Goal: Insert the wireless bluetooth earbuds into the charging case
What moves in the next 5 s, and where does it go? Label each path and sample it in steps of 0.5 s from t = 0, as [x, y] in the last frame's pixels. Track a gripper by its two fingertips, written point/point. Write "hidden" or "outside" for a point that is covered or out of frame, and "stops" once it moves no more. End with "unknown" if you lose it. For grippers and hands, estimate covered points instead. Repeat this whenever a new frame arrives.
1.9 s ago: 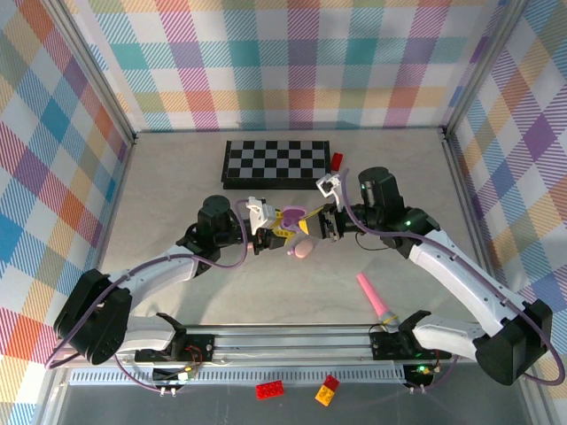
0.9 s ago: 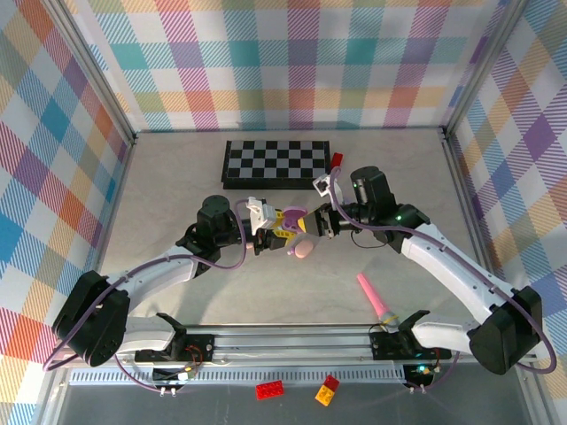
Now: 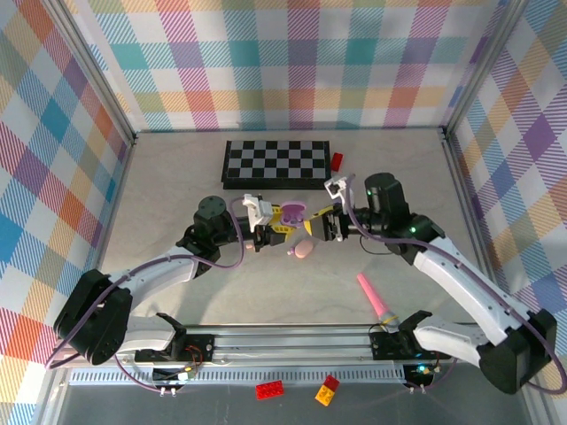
purple charging case: [292, 213] [275, 202] [258, 191] [245, 182] stops
first purple earbud: [298, 219] [282, 207] [265, 196] [252, 187] stops
robot's left gripper: [291, 216]/[293, 226] [255, 195]/[261, 203] [244, 188]/[251, 195] stops
robot's right gripper: [305, 224]/[312, 218] [299, 250]/[308, 248] [279, 259]/[291, 258] [286, 251]/[298, 251] [284, 244]/[294, 244] [289, 247]/[301, 247] [289, 251]/[298, 252] [287, 251]/[294, 251] [286, 249]/[293, 250] [284, 246]/[288, 246] [288, 242]/[292, 242]

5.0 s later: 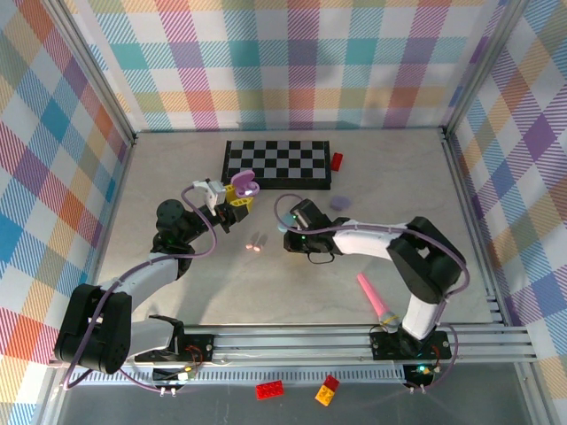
purple charging case: [245, 183] [260, 191] [277, 190] [287, 191] [291, 193] [291, 191] [291, 190] [293, 196] [294, 197] [295, 192] [297, 189]
first purple earbud: [253, 188] [267, 195] [282, 196] hidden hidden hidden hidden [299, 199] hidden hidden hidden
robot's left gripper: [245, 189]/[251, 196] [260, 196]/[266, 205] [277, 195]/[283, 203] [287, 196]/[293, 204] [289, 198]/[295, 207] [290, 194]/[295, 203] [290, 194]/[296, 203] [292, 200]/[297, 209] [292, 200]/[297, 210] [292, 192]/[297, 201] [294, 186]/[299, 196]
robot's right gripper: [288, 242]/[292, 243] [293, 210]/[297, 209] [288, 194]/[292, 193] [286, 193]/[290, 192] [285, 193]/[289, 192] [283, 193]/[290, 192] [287, 190]/[298, 187] [288, 169]/[301, 168] [293, 187]/[301, 186] [304, 186]/[315, 191] [295, 184]/[297, 188]

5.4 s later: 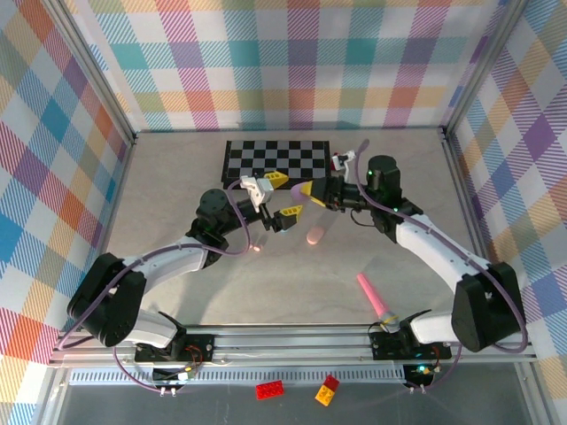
purple charging case: [302, 192] [347, 218] [350, 226] [353, 228] [353, 228] [353, 228] [353, 228] hidden hidden hidden hidden
pink charging case: [315, 236] [315, 236] [315, 236] [315, 236] [315, 236] hidden [315, 234] [326, 234] [326, 233] [327, 230] [327, 217]
robot's left gripper: [289, 180]/[302, 206] [293, 200]/[308, 229] [295, 202]/[320, 219] [306, 220]/[328, 231] [307, 230]/[323, 240] [309, 234]/[318, 240] [311, 231]/[317, 241] [322, 234]/[325, 245] [325, 233]/[327, 245] [323, 233]/[326, 248] [300, 204]/[317, 233]
robot's right gripper: [304, 189]/[306, 192] [346, 214]/[350, 218] [348, 220]/[353, 227] [374, 209]/[386, 222] [380, 214]/[394, 226] [381, 215]/[395, 227] [364, 213]/[377, 222] [342, 226]/[350, 235] [330, 233]/[335, 238] [328, 234]/[330, 237] [333, 214]/[334, 217]

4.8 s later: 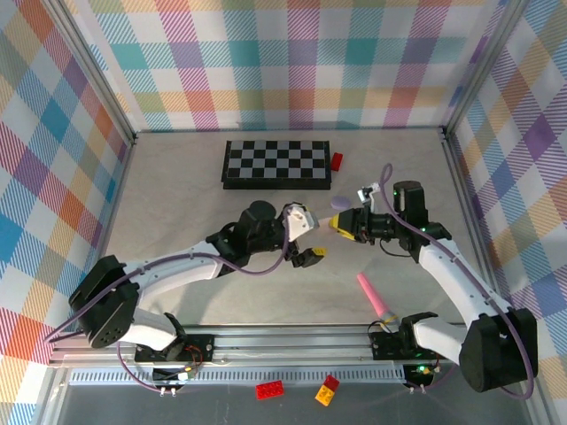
pink charging case: [327, 225] [326, 206] [322, 205] [318, 203] [318, 204] [318, 205] [312, 205] [305, 215] stops
robot's left gripper: [311, 215]/[324, 247] [301, 198]/[315, 225] [316, 197]/[322, 220] [319, 200]/[323, 218] [320, 200]/[323, 216] [320, 201]/[323, 214] [312, 203]/[314, 214] [305, 215]/[306, 225] [304, 217]/[306, 228] stops
robot's right gripper: [331, 224]/[333, 227] [333, 204]/[334, 207] [329, 201]/[328, 204] [326, 199]/[325, 203] [325, 202]/[325, 206] [326, 201]/[325, 206] [326, 193]/[333, 196] [306, 225]/[318, 204] [307, 220]/[321, 197] [310, 206]/[327, 186] [306, 212]/[320, 193]

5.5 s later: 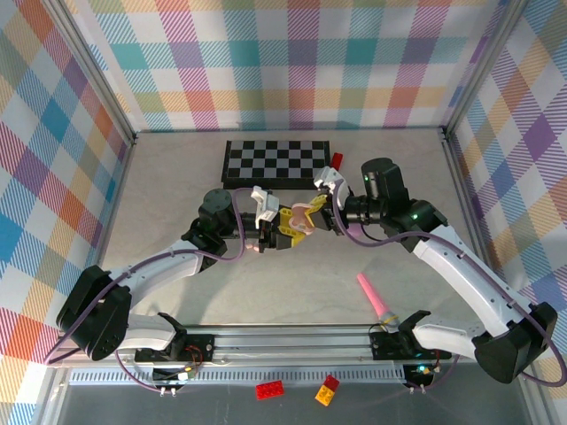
pink charging case: [302, 218] [302, 216] [303, 214] [303, 212] [301, 209] [282, 193] [249, 169] [225, 151] [211, 141] stops
robot's left gripper: [304, 223]/[304, 234] [304, 216]/[304, 235] [306, 213]/[306, 232] [306, 214]/[306, 229] [306, 216]/[306, 227] [282, 199]/[284, 208] [247, 174]/[252, 181] [215, 151]/[222, 156] stops
robot's right gripper: [306, 212]/[308, 208] [307, 209]/[307, 208] [308, 205]/[308, 204] [308, 205]/[308, 204] [305, 208]/[311, 197] [320, 209]/[332, 194] [291, 247]/[303, 237] [257, 253]/[266, 240] [249, 255]/[254, 246] [250, 252]/[255, 243] [251, 245]/[259, 236]

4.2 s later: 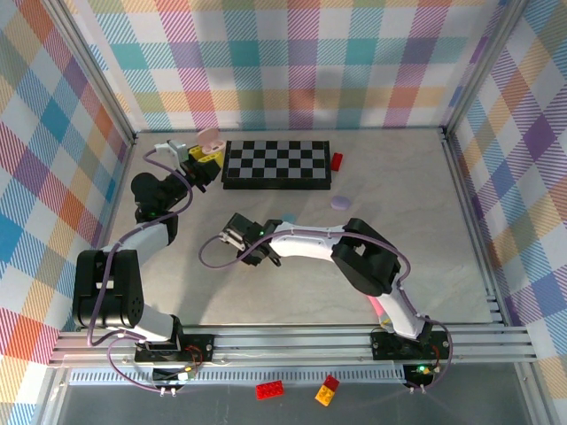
pink charging case: [211, 141] [211, 141] [211, 141] [211, 141] [211, 141] [211, 141] [233, 155] [277, 184] [293, 199] [297, 202] [297, 201]
robot's left gripper: [213, 147]/[219, 152] [213, 148]/[220, 153] [214, 148]/[220, 153] [213, 147]/[220, 152] [213, 147]/[220, 152] [214, 147]/[220, 153] [239, 162]/[245, 169] [282, 192]/[285, 202] [296, 205]/[297, 216] stops
robot's right gripper: [248, 253]/[254, 244] [253, 252]/[259, 243] [252, 246]/[260, 237] [260, 251]/[266, 243] [262, 248]/[266, 243] [273, 242]/[278, 239] [294, 236]/[299, 234] [300, 212]/[304, 211] [300, 205]/[303, 204] stops

